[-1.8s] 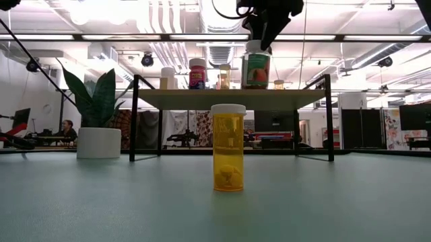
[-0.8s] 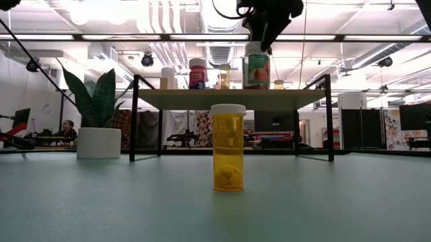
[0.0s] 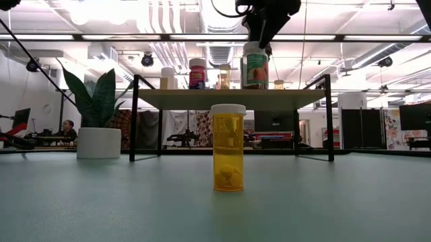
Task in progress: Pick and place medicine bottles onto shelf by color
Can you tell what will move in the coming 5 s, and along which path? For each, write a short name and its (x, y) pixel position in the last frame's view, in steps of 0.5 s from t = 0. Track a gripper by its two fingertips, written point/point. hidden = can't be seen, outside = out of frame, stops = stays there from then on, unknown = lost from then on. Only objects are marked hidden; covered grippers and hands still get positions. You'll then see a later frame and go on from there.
robot's right gripper: (256, 49)/(247, 53) (255, 44)/(246, 49) (250, 33)/(243, 37) (265, 28)/(261, 31) (257, 36)/(256, 36) (250, 45)/(250, 45) (249, 37)/(248, 37) (263, 41)/(263, 41) (257, 10)/(257, 10) outside (255, 40)/(248, 49)

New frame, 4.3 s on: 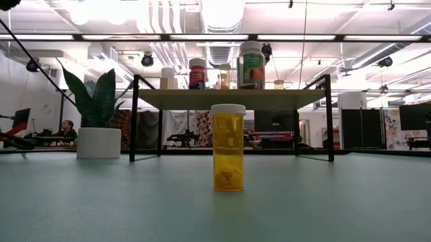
amber pill bottle with white cap: (228, 147) (228, 147) (228, 147) (228, 147) (228, 146) (243, 30) (270, 4) (283, 31) (291, 65) (295, 78) (294, 79)
robot's right gripper: outside (242, 9)/(241, 10) (253, 71)/(231, 88) (225, 99)/(210, 110) (210, 106)/(205, 112) outside/(229, 5) outside (285, 43)/(289, 46) (283, 71)/(287, 74) (281, 68)/(287, 71) (266, 34)/(270, 38)

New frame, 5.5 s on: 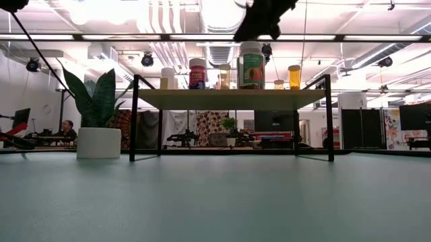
green-label gummy bottle: (251, 67) (259, 67) (266, 67) stops
robot's right gripper: (231, 38)/(232, 39) (241, 47)/(241, 47) (247, 47)/(248, 47) outside outside (285, 22)/(284, 23) (285, 23)/(284, 23) (285, 23)/(284, 23) (285, 22)/(284, 23) (286, 13)/(277, 20) (294, 7)/(271, 27)

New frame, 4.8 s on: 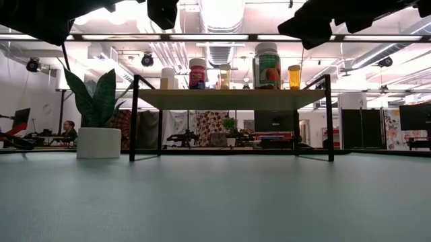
yellow fish oil bottle: hidden hidden hidden hidden hidden hidden hidden (391, 73) (259, 110) (216, 121) (212, 122)
robot's right gripper: (292, 8)/(273, 26) (295, 7)/(271, 28) (292, 2)/(273, 30) (402, 17)/(404, 38) outside outside outside (388, 10)/(389, 36) (243, 70)/(252, 80) (212, 83)/(222, 93) (228, 43)/(227, 55)

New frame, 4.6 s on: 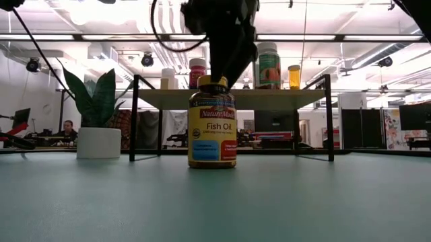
yellow fish oil bottle: (212, 122) (212, 122) (212, 122) (212, 122) (212, 122) (213, 121) (214, 113) (211, 107) (201, 109) (203, 114) (209, 119)
robot's right gripper: (211, 80)/(221, 89) (224, 33)/(221, 47) (184, 6)/(184, 18) (194, 31)/(201, 40) (196, 61)/(207, 67) (198, 81)/(209, 86) (199, 75)/(205, 80) (204, 57)/(208, 64) (195, 59)/(201, 69) (193, 64)/(201, 73) (200, 75)/(207, 82)

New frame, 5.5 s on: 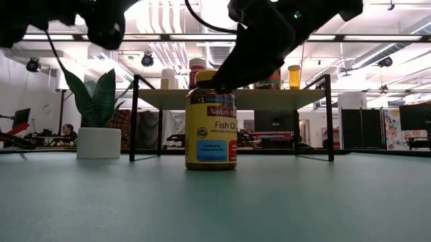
yellow fish oil bottle: (211, 121) (211, 121) (212, 120) (212, 77) (211, 34) (215, 9) (237, 54) (244, 73) stops
robot's right gripper: (206, 80)/(213, 88) (197, 71)/(205, 79) (200, 70)/(204, 75) outside outside outside (235, 45)/(241, 49) (235, 60)/(242, 63) (231, 57)/(238, 61) (234, 59)/(242, 64) (236, 42)/(241, 46)

